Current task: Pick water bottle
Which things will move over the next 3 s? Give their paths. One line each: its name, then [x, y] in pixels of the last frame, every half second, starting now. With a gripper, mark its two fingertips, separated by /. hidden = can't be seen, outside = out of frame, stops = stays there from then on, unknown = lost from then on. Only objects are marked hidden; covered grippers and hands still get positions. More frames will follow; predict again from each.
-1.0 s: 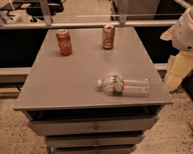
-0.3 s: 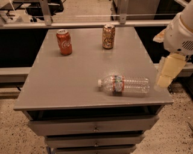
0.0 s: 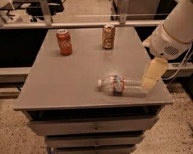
clear plastic water bottle: [124, 84] [124, 84] [124, 84] [124, 84] [122, 84] [120, 72] [116, 56]
robot gripper: [144, 91]/[144, 44] [131, 97]/[132, 54] [122, 103]/[125, 63] [117, 101]/[121, 70] [113, 92]/[117, 75] [111, 79]/[115, 63] [107, 62]/[113, 46]

